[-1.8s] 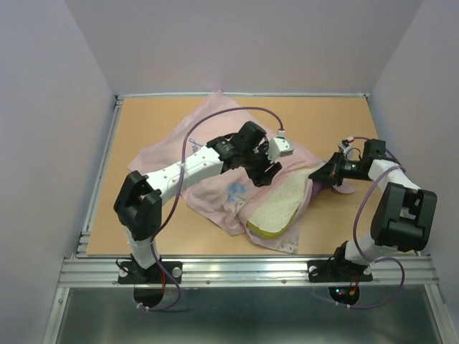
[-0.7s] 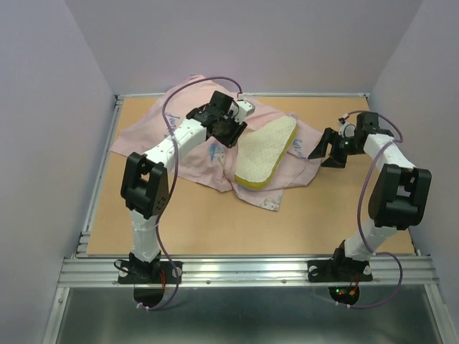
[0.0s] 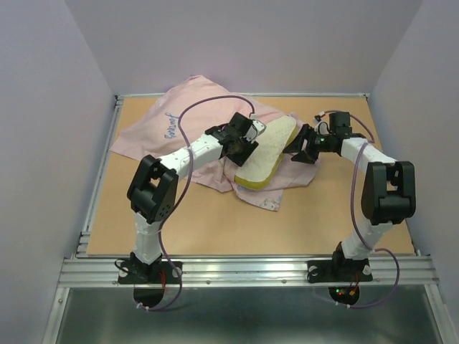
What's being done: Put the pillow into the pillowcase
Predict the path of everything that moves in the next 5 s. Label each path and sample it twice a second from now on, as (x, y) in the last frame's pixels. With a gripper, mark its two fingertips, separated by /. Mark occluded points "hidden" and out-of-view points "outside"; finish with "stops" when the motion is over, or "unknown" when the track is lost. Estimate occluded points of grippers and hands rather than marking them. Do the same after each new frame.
white pillow with yellow band: (228, 135) (228, 135) (229, 139) hidden (207, 152) (207, 152) (207, 152) (226, 158) (268, 155) (265, 148) (260, 138)
pink and purple Elsa pillowcase: (214, 140) (214, 140) (214, 142) (214, 147) (202, 159) (202, 159) (202, 159) (226, 168) (265, 169) (261, 161) (255, 151)
robot's left gripper: (233, 154)/(242, 161) (254, 168)/(254, 168) (258, 198)/(258, 199) (274, 166)/(274, 166) (234, 204)/(235, 206) (197, 147)/(206, 155) (155, 160)/(170, 160) (176, 140)/(188, 142) (215, 107)/(230, 112) (179, 144)/(196, 145) (171, 145)/(188, 145)
robot's right gripper: (283, 151)/(291, 159) (273, 158)/(273, 158) (266, 163)/(266, 163) (254, 140)/(254, 140) (267, 168)/(273, 173) (286, 139)/(301, 138) (280, 148)/(290, 143) (300, 202)/(300, 202) (278, 202)/(281, 183) (242, 200)/(250, 180) (219, 166)/(232, 148)

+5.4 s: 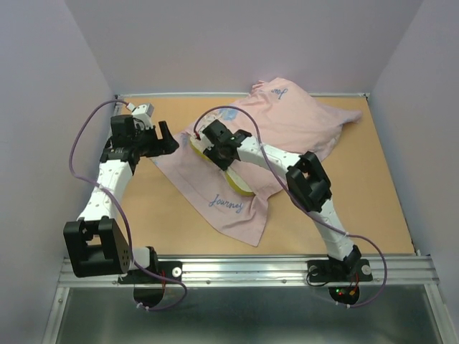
white pillow with yellow band: (260, 138) (263, 135) (264, 133) (267, 129) (267, 129) (267, 129) (269, 131) (270, 134) (272, 136) stops
pink and purple Elsa pillowcase: (255, 151) (258, 147) (260, 145) (264, 143) (266, 143) (267, 142) (269, 142) (267, 144) (270, 145) (273, 145) (274, 144)
robot's left gripper: (160, 146)/(178, 144) (177, 155)/(191, 153) (213, 153)/(226, 150) (216, 143)/(230, 141) (215, 146)/(224, 145) (226, 148)/(235, 149) (236, 153)/(242, 150) (194, 153)/(198, 152) (205, 149)/(214, 148) (238, 149)/(244, 146) (226, 149)/(229, 148)
robot's right gripper: (223, 165)/(228, 159) (234, 141)/(236, 141) (229, 138)/(230, 138) (231, 129)/(231, 130) (231, 125)/(231, 127) (229, 126)/(229, 128) (231, 129)/(232, 130) (236, 134)/(237, 135) (237, 143)/(238, 144) (240, 135)/(241, 137) (239, 133)/(239, 135)

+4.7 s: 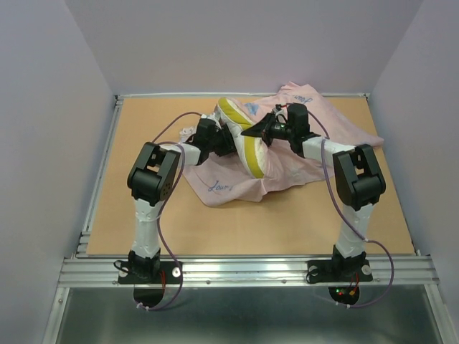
white pillow with yellow band: (275, 135) (274, 136) (273, 138) (272, 140) (273, 141) (274, 141) (276, 143) (276, 144) (276, 145) (275, 146) (274, 148)
pink and purple Elsa pillowcase: (275, 144) (274, 144) (272, 146) (271, 147) (271, 148) (272, 148) (274, 149) (274, 149) (273, 148) (272, 150) (268, 151)
robot's left gripper: (235, 149)/(242, 146) (223, 149)/(223, 149) (209, 152)/(209, 152) (204, 153)/(204, 153) (207, 152)/(214, 152) (209, 147)/(221, 148) (213, 151)/(213, 151) (188, 134)/(188, 134) (210, 116)/(210, 116) (220, 158)/(220, 158) (210, 148)/(210, 148)
robot's right gripper: (240, 134)/(241, 135) (238, 134)/(238, 135) (239, 140)/(239, 141) (237, 151)/(238, 152) (236, 154)/(237, 155) (236, 154)/(237, 155) (238, 155)/(238, 157) (243, 158)/(245, 159) (235, 165)/(236, 165) (230, 167)/(233, 167) (231, 150)/(242, 146)

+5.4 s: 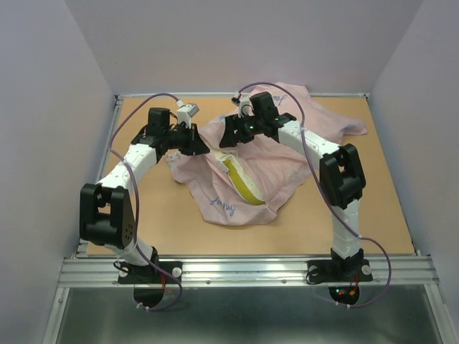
white pillow with yellow band: (273, 150) (268, 148) (268, 148) (265, 148) (265, 146) (265, 140) (262, 134) hidden hidden hidden hidden
pink and purple Elsa pillowcase: (264, 152) (260, 152) (260, 150) (257, 150) (259, 148) (263, 142) (255, 136) (253, 131) (255, 140) (253, 143) (252, 144)
robot's left gripper: (210, 150)/(210, 150) (202, 142)/(202, 142) (205, 137)/(205, 137) (206, 139)/(206, 139) (206, 139)/(206, 139) (206, 144)/(206, 144) (210, 148)/(210, 148) (207, 114)/(207, 114) (199, 109)/(201, 109) (197, 138)/(201, 141) (226, 146)/(229, 161)
robot's right gripper: (220, 145)/(231, 141) (214, 158)/(222, 154) (210, 153)/(225, 147) (235, 153)/(251, 144) (225, 190)/(239, 176) (235, 166)/(235, 166) (222, 164)/(222, 164) (219, 160)/(219, 160) (217, 169)/(235, 167) (238, 168)/(249, 162) (243, 168)/(258, 160)

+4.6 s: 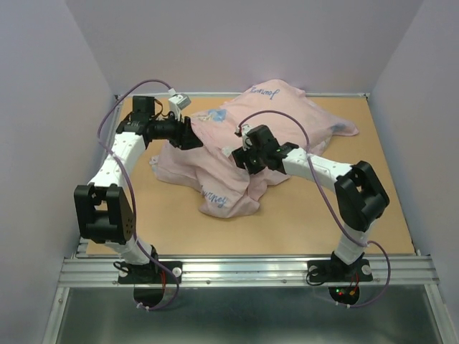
white pillow with yellow band: hidden hidden hidden (262, 137) (262, 137) (262, 136) hidden hidden (276, 143) (276, 143) hidden
pink and purple Elsa pillowcase: (252, 144) (253, 144) (254, 145) (254, 145) (252, 145) (255, 144) (273, 140) (282, 148) stops
robot's left gripper: (198, 140)/(204, 144) (229, 149)/(231, 164) (224, 183)/(224, 183) (227, 161)/(227, 161) (218, 153)/(223, 158) (186, 150)/(194, 154) (215, 146)/(217, 146) (218, 131)/(221, 132) (197, 139)/(212, 139) (219, 143)/(219, 143) (253, 142)/(253, 142)
robot's right gripper: (241, 171)/(254, 164) (243, 167)/(258, 160) (249, 154)/(265, 148) (239, 155)/(239, 155) (244, 144)/(244, 144) (231, 170)/(231, 170) (228, 172)/(228, 172) (223, 155)/(223, 155) (238, 139)/(238, 139) (236, 140)/(236, 140) (235, 137)/(235, 137)

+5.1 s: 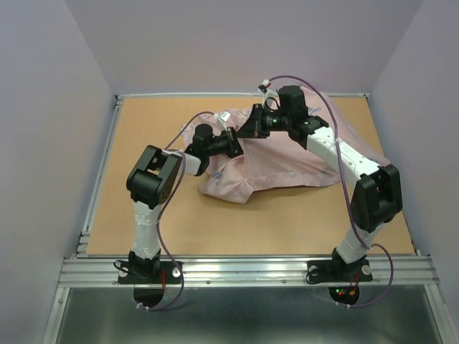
pink and purple Elsa pillowcase: (283, 145) (283, 143) (278, 138) (270, 136) (269, 135) (270, 127) (284, 103) (290, 111) (268, 137) (256, 144) (254, 145)
robot's left gripper: (257, 148)/(257, 148) (234, 143)/(242, 142) (175, 140)/(193, 147) (191, 173)/(206, 191) (199, 168)/(212, 180) (180, 159)/(180, 159) (174, 107)/(174, 107) (133, 40)/(133, 40) (170, 58)/(177, 62) (146, 73)/(170, 80) (155, 119)/(178, 124)
robot's right gripper: (235, 135)/(235, 135) (234, 132)/(234, 132) (217, 114)/(217, 114) (275, 132)/(297, 120) (343, 187)/(364, 173) (360, 175)/(364, 172) (386, 116)/(386, 116) outside (354, 89)/(373, 85) (361, 76)/(390, 72) (326, 137)/(348, 137)

